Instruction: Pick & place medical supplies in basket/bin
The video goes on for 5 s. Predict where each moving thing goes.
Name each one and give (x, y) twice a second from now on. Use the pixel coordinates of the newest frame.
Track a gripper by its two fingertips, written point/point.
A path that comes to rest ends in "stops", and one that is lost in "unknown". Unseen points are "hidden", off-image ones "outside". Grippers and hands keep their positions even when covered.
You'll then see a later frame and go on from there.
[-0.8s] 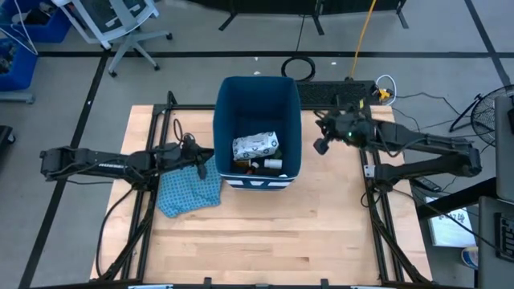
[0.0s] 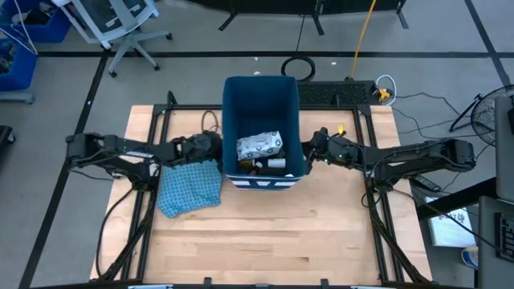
robot's left gripper: (231, 147)/(232, 149) (241, 148)/(242, 150) (236, 150)/(237, 151) (224, 161)/(224, 161) (208, 165)/(208, 165) (201, 168)/(201, 168) (200, 172)/(200, 172) (203, 168)/(203, 168) (205, 169)/(205, 169) (203, 175)/(203, 175) (200, 174)/(200, 174)
robot's right gripper: (293, 143)/(293, 143) (295, 145)/(295, 145) (304, 145)/(304, 145) (317, 152)/(317, 152) (323, 158)/(323, 158) stops

